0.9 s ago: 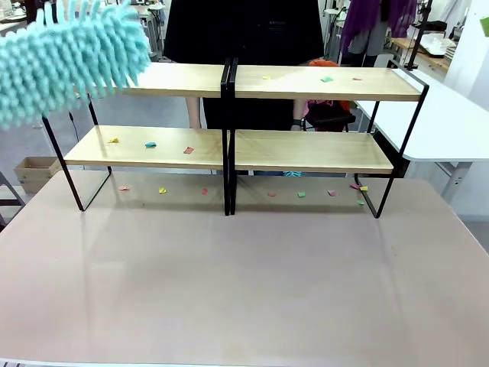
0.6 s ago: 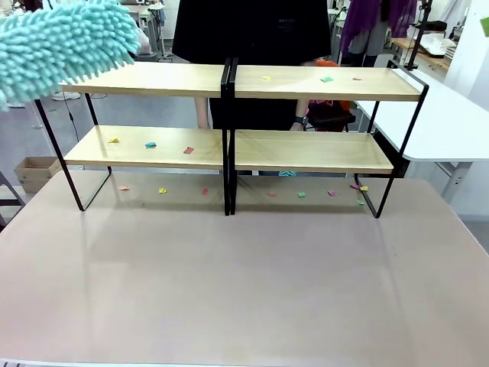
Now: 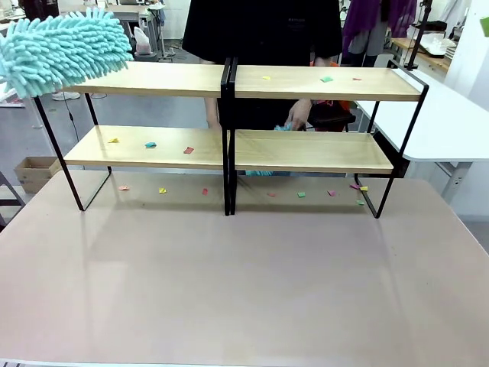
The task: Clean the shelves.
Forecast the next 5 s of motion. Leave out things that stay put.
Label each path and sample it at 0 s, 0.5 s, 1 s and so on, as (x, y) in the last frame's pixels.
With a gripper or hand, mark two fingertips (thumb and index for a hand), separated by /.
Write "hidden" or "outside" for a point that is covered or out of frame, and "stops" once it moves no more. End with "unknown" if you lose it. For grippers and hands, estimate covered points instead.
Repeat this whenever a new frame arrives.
turquoise duster with green-taped handle: (47, 58) (39, 54) (14, 40) (13, 26) (57, 34) (53, 70) (47, 96) (53, 98) (53, 98) (52, 136) (47, 182)
turquoise microfiber duster: (269, 150) (263, 53) (258, 44) (288, 49) (353, 52) (371, 51) (381, 39) (370, 29) (323, 52) (332, 48) (369, 46)
pale yellow paper scrap: (266, 77) (266, 77) (266, 77) hidden hidden hidden hidden (402, 82) (402, 82) (402, 82) hidden
green paper scrap: (326, 80) (326, 80) (326, 80) (326, 80) hidden hidden (375, 145) stops
small pink paper scrap: (357, 79) (357, 79) (357, 79) (357, 79) hidden hidden (414, 217) stops
human hand on the right: (287, 125)/(293, 132) (281, 50)/(284, 61) (272, 24)/(274, 41) (291, 20)/(299, 32) (324, 30)/(337, 31) (333, 34)/(347, 30) (339, 30)/(351, 23) (345, 22)/(354, 19) (332, 42)/(339, 50) (334, 25)/(345, 34) (342, 29)/(356, 25)

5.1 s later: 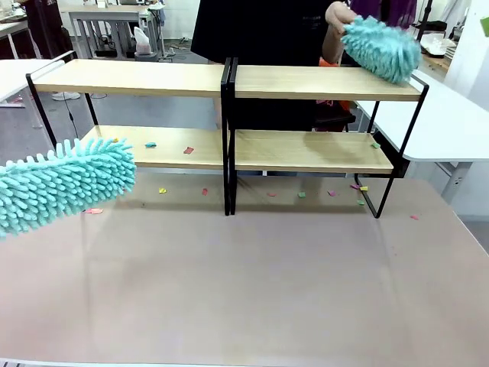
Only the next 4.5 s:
turquoise duster with green-taped handle: (46, 191) (79, 185) (99, 174) (112, 160) (143, 150) (161, 159) (121, 155) (63, 151) (42, 144) (60, 145)
turquoise microfiber duster: (377, 47) (322, 101) (303, 138) (309, 165) (310, 165) (305, 166) (280, 156) (275, 132) (264, 170) (305, 174)
yellow paper scrap: (114, 141) (114, 141) hidden hidden hidden hidden hidden hidden (89, 186) (89, 186)
black robot gripper: outside (12, 234)/(5, 222) (35, 222)/(28, 210) (73, 203)/(66, 191) (112, 188)/(105, 177) (135, 192)/(128, 180) (96, 190)/(89, 178) (39, 189)/(32, 177) (8, 182)/(2, 171) (38, 180)/(31, 169)
human hand on the right: (343, 31)/(358, 24) (315, 82)/(324, 86) (304, 120)/(310, 130) (303, 151)/(308, 161) (304, 153)/(309, 162) (303, 148)/(306, 158) (293, 131)/(299, 141) (283, 114)/(290, 123) (273, 132)/(280, 143) (295, 132)/(304, 144)

